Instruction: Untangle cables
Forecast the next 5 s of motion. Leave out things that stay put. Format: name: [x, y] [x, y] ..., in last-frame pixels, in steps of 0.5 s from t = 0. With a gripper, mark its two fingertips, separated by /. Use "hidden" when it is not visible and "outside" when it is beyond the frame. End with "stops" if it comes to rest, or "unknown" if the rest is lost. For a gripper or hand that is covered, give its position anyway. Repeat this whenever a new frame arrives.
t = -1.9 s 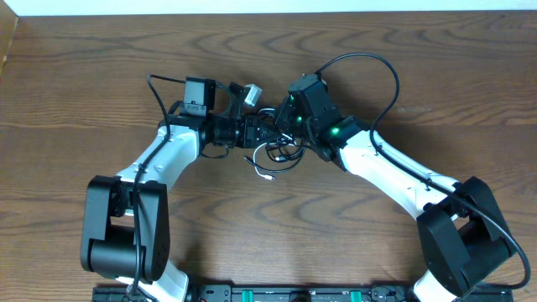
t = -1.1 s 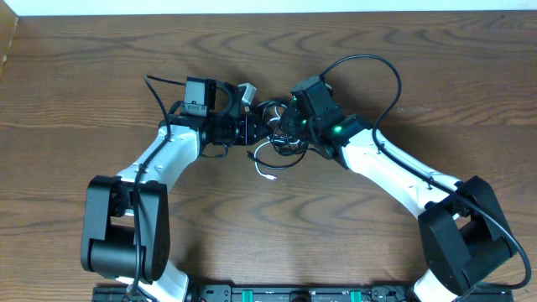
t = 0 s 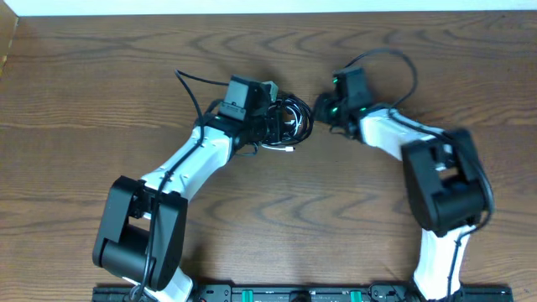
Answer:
black cable: [285, 119] [239, 131] [250, 134] [261, 136] [259, 151] [260, 155] [260, 156] [258, 160] [256, 164] stops
white cable: [284, 125] [237, 139] [249, 141] [260, 143] [260, 156] [262, 160] [261, 160] [258, 162] [253, 165] stops
robot's left gripper: [284, 128]/[285, 128] [230, 126]/[232, 126] [222, 112]/[223, 112] [263, 134]/[264, 134] [255, 141]/[256, 142] [247, 153]/[249, 153] [233, 160]/[235, 160] [237, 129]/[238, 128] [236, 131]/[238, 130] [248, 160]/[265, 161] [255, 161]/[266, 163]
robot's right gripper: [313, 109]/[313, 109] [270, 146]/[270, 146] [270, 135]/[270, 135] [307, 120]/[307, 120] [319, 121]/[320, 121] [280, 115]/[280, 115] [266, 122]/[266, 122] [280, 147]/[280, 147] [277, 146]/[281, 145] [289, 156]/[296, 152] [291, 156]/[296, 153]

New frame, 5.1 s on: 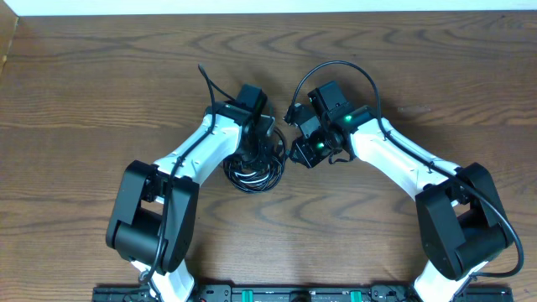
black cable: [255, 164] [261, 163] [268, 163] [268, 162] [274, 160] [276, 160] [276, 161] [279, 165] [283, 159] [287, 154] [288, 153]
white cable: [253, 167] [260, 167] [266, 167] [267, 166] [274, 165] [276, 165] [277, 166] [279, 166] [286, 159] [290, 153] [293, 153]
robot's left gripper: [255, 166]/[264, 168] [265, 160]/[267, 161] [277, 166]/[278, 167] [279, 163]/[280, 163] [283, 158]/[284, 158] [284, 159]/[284, 159] [287, 159]/[288, 158] [288, 161]/[289, 160] [283, 157]/[284, 157] [282, 147]/[285, 146] [280, 141]/[286, 144]
robot's right gripper: [291, 157]/[297, 153] [289, 160]/[296, 153] [293, 160]/[300, 152] [294, 165]/[300, 156] [297, 162]/[301, 156] [303, 157]/[305, 151] [297, 160]/[300, 153] [297, 159]/[297, 159] [296, 163]/[296, 163] [298, 153]/[298, 153] [301, 147]/[301, 147]

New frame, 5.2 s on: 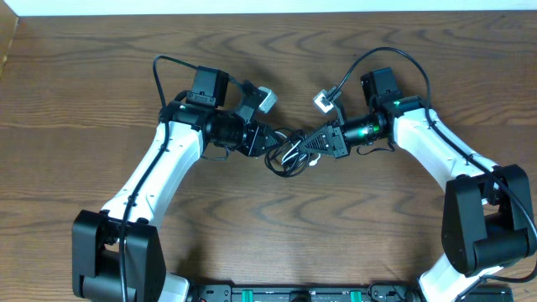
black cable: [288, 153] [287, 153] [286, 152] [285, 150] [285, 147] [280, 148] [273, 153] [271, 149] [269, 145] stops
white cable: [294, 154] [293, 154] [292, 154] [292, 153] [291, 152] [286, 154] [279, 158] [277, 154] [275, 150] [275, 150] [279, 150]
robot's left gripper: [275, 139]/[281, 143] [278, 136]/[286, 141] [283, 134]/[291, 140] [296, 131]/[303, 138] [300, 132]/[305, 137] [297, 138]/[298, 138] [280, 140]/[281, 141] [280, 140]/[280, 140] [279, 132]/[280, 132] [279, 129]/[280, 130] [277, 127]/[278, 128]
robot's right gripper: [301, 146]/[301, 146] [300, 146]/[300, 146] [299, 146]/[299, 146] [300, 145]/[300, 145] [300, 145]/[300, 145] [302, 146]/[304, 143] [306, 145]/[309, 142] [299, 145]/[301, 142] [296, 137]/[298, 133] [281, 146]/[285, 141] [286, 137]/[286, 137]

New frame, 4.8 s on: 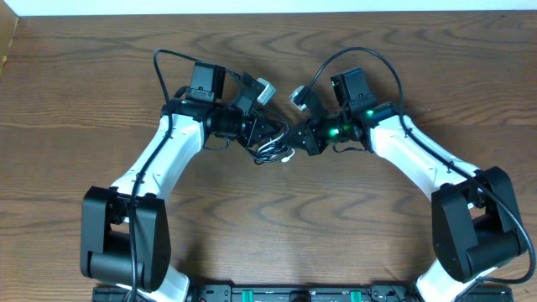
black cable: [269, 143] [275, 146] [273, 144] [272, 143] [272, 141] [276, 141] [277, 140] [273, 140] [268, 143] [265, 142] [295, 149]
white cable: [274, 149] [286, 151] [283, 150] [279, 148] [279, 146] [283, 145] [283, 146] [279, 149] [276, 152] [275, 149] [305, 158]
robot's left gripper: [277, 129]/[278, 129] [276, 126]/[277, 127] [270, 124]/[271, 125] [275, 125]/[276, 126] [279, 126]/[280, 127] [278, 124]/[278, 124] [269, 121]/[270, 122] [265, 121]/[271, 122] [260, 121]/[277, 121] [246, 140]/[249, 139] [300, 140]/[302, 140]
robot's right gripper: [283, 140]/[284, 140] [294, 131]/[298, 129] [295, 133]/[301, 130] [291, 134]/[297, 130] [295, 131]/[295, 131] [296, 130]/[296, 130] [319, 124]/[319, 124] [316, 131]/[321, 127] [323, 137]/[338, 132] [327, 138]/[344, 132] [330, 137]/[351, 132]

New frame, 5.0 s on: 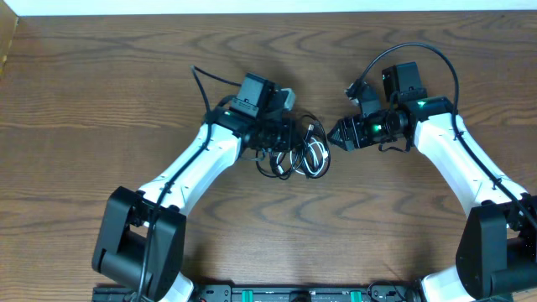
black cable: [295, 149] [295, 149] [295, 141] [295, 133] [287, 131] [284, 134] [287, 125] [291, 131] [293, 138] [291, 145] [292, 149]
white cable: [305, 158] [305, 158] [298, 148] [291, 138] [283, 138] [282, 141] [286, 133] [290, 139] [292, 144] [291, 152] [291, 157]
robot's left gripper: [300, 140]/[302, 140] [284, 123]/[287, 123] [218, 110]/[221, 109] [201, 114]/[204, 113] [201, 117]/[204, 116] [239, 120]/[241, 120] [245, 122]/[247, 122] [257, 124]/[260, 124] [275, 130]/[282, 135] [280, 126]/[291, 133] [267, 132]/[280, 140]
robot's right gripper: [330, 137]/[351, 132] [317, 140]/[341, 136] [289, 156]/[312, 152] [303, 143]/[303, 143] [302, 135]/[302, 135] [301, 137]/[301, 137] [302, 128]/[302, 128] [304, 133]/[304, 133] [305, 140]/[306, 140] [304, 149]/[304, 148] [303, 150]/[303, 150]

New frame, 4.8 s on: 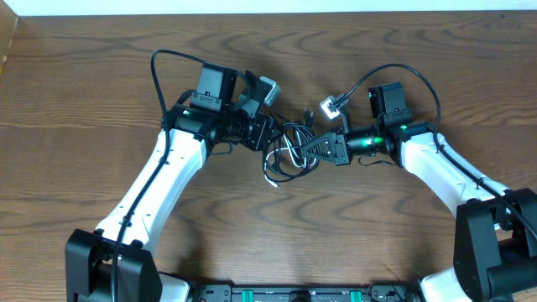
robot's left gripper: [270, 125]/[282, 132] [262, 137]/[273, 144] [258, 129]/[270, 137] [273, 140]/[287, 147] [242, 134]/[258, 136] [242, 129]/[259, 131] [242, 129]/[259, 131] [242, 129]/[259, 131] [242, 129]/[259, 131] [242, 129]/[259, 131] [266, 117]/[280, 119]
robot's right gripper: [303, 150]/[303, 150] [303, 150]/[303, 150] [305, 148]/[305, 148] [305, 148]/[306, 148] [304, 150]/[308, 146] [299, 155]/[309, 151] [281, 153]/[304, 155] [277, 174]/[297, 168] [288, 170]/[305, 162] [292, 158]/[292, 158] [311, 152]/[311, 152]

